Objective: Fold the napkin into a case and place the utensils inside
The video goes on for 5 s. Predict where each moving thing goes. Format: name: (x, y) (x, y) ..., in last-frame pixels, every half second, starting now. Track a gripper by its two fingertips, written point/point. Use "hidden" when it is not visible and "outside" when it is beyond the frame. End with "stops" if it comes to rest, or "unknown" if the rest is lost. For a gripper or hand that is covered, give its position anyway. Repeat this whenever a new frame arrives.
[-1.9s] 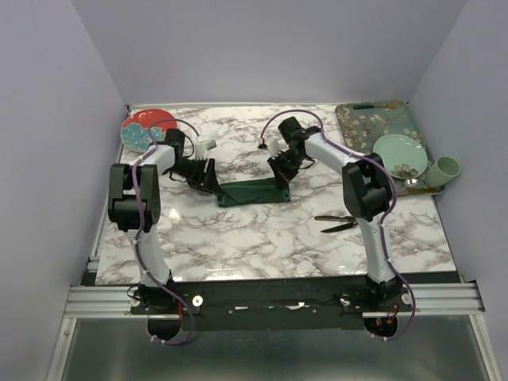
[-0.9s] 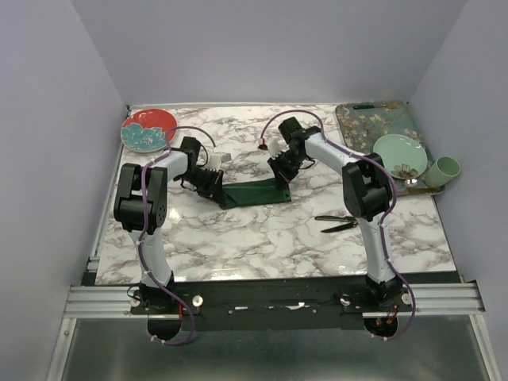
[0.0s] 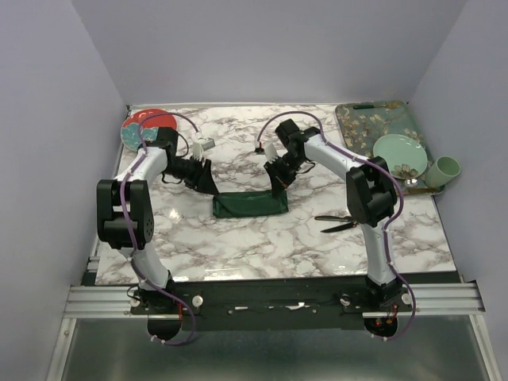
dark green napkin: (250, 204) (249, 204) (249, 204) (257, 212) (260, 221) (256, 220) (256, 220) (254, 220) (252, 221) (248, 223) (247, 225)
robot's left gripper: (214, 190)/(220, 193) (251, 189)/(255, 197) (265, 186)/(267, 196) (257, 201)/(259, 213) (265, 208)/(268, 218) (276, 201)/(279, 210) (280, 207)/(281, 209) (278, 211)/(278, 211) (276, 213)/(276, 213) (272, 218)/(272, 218) (271, 217)/(271, 217)
robot's right gripper: (273, 196)/(273, 196) (273, 198)/(273, 198) (273, 197)/(273, 197) (283, 211)/(283, 211) (284, 215)/(284, 215) (280, 211)/(280, 211) (279, 207)/(279, 207) (280, 206)/(282, 204) (282, 200)/(282, 200) (282, 205)/(282, 205) (278, 211)/(278, 211)

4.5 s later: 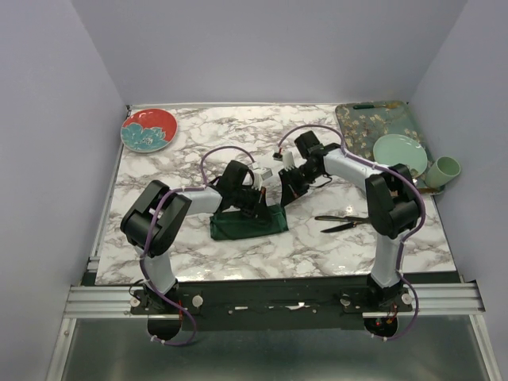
robot's left gripper: (272, 218)/(272, 218) (271, 217)/(271, 217) (266, 219)/(266, 219) (263, 224)/(263, 224) (263, 223)/(263, 223) (263, 223)/(263, 223) (264, 222)/(264, 222) (264, 222)/(264, 222) (267, 214)/(267, 214) stops
robot's right gripper: (282, 205)/(282, 205) (278, 211)/(278, 211) (278, 211)/(278, 211) (279, 211)/(279, 211) (275, 209)/(277, 206) (274, 210)/(277, 206) (273, 213)/(277, 207) (276, 210)/(277, 208) (276, 208)/(276, 208) stops

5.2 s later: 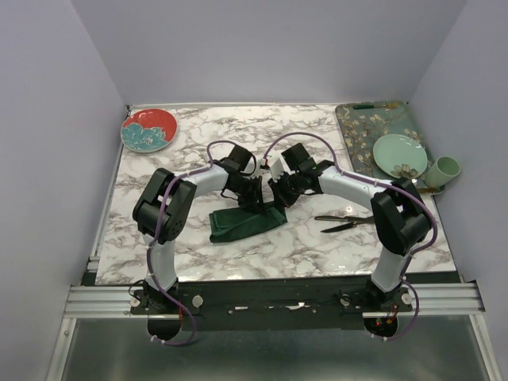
dark green napkin: (247, 222) (249, 219) (249, 216) (249, 213) (249, 214) (249, 214) (249, 214) (251, 212) (253, 209) (254, 207) (255, 205)
robot's left gripper: (266, 213)/(266, 213) (270, 208)/(270, 208) (268, 209)/(268, 209) (271, 205)/(271, 205) (251, 196)/(258, 194) (234, 206)/(240, 207) (241, 216)/(245, 217) (247, 209)/(247, 209) (248, 207)/(248, 207) (249, 205)/(249, 205) (250, 201)/(250, 201)
robot's right gripper: (275, 206)/(275, 206) (275, 206)/(275, 206) (275, 203)/(275, 203) (275, 206)/(275, 206) (277, 206)/(277, 206) (277, 206)/(277, 206) (277, 206)/(277, 206) (277, 206)/(278, 205) (275, 191)/(281, 186) (266, 190)/(268, 189) (262, 193)/(264, 192)

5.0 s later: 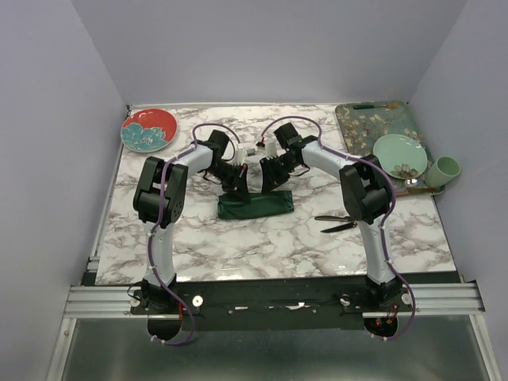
robot's left gripper: (250, 201)/(250, 201) (253, 199)/(253, 199) (254, 201)/(254, 201) (254, 204)/(254, 204) (255, 204)/(255, 204) (256, 203)/(256, 203) (257, 202)/(257, 202) (257, 202)/(257, 202) (239, 187)/(243, 186) (250, 206)/(250, 206) (249, 208)/(249, 208)
robot's right gripper: (262, 193)/(264, 192) (263, 194)/(264, 193) (263, 196)/(264, 195) (262, 203)/(263, 203) (266, 195)/(270, 193) (277, 197)/(281, 195) (272, 203)/(273, 201) (271, 205)/(271, 204) (272, 201)/(272, 201) (272, 201)/(273, 201) (281, 200)/(282, 199)

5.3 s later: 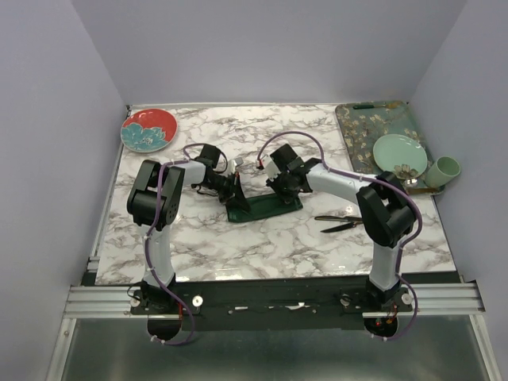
robot's left gripper: (249, 208)/(249, 208) (248, 206)/(248, 206) (246, 203)/(248, 202) (249, 211)/(249, 211) (246, 216)/(246, 216) (246, 216)/(246, 216) (246, 212)/(246, 212) (265, 209)/(265, 209) (258, 211)/(258, 211) stops
robot's right gripper: (284, 200)/(285, 199) (269, 193)/(271, 190) (267, 210)/(268, 209) (267, 211)/(268, 210) (267, 202)/(270, 201) (283, 197)/(286, 198) (284, 205)/(286, 206) (285, 205)/(286, 206) (284, 203)/(286, 204) (273, 204)/(275, 205) (277, 212)/(279, 212)

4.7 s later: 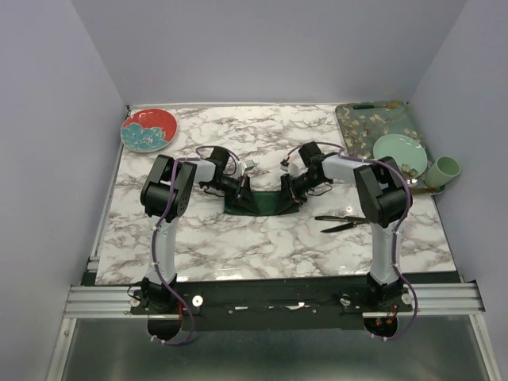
robot's left gripper: (258, 211)/(258, 211) (257, 209)/(258, 209) (272, 205)/(274, 205) (279, 206)/(280, 206) (282, 203)/(283, 202) (282, 202)/(282, 202) (282, 202)/(283, 202) (269, 197)/(272, 196) (262, 193)/(266, 191) (211, 143)/(228, 152) (203, 154)/(221, 164)
robot's right gripper: (276, 211)/(278, 212) (277, 204)/(279, 205) (288, 183)/(290, 183) (289, 189)/(291, 189) (289, 190)/(291, 190) (289, 180)/(292, 181) (289, 200)/(291, 200) (289, 199)/(291, 200) (290, 195)/(293, 195) (288, 151)/(300, 137) (277, 179)/(280, 173)

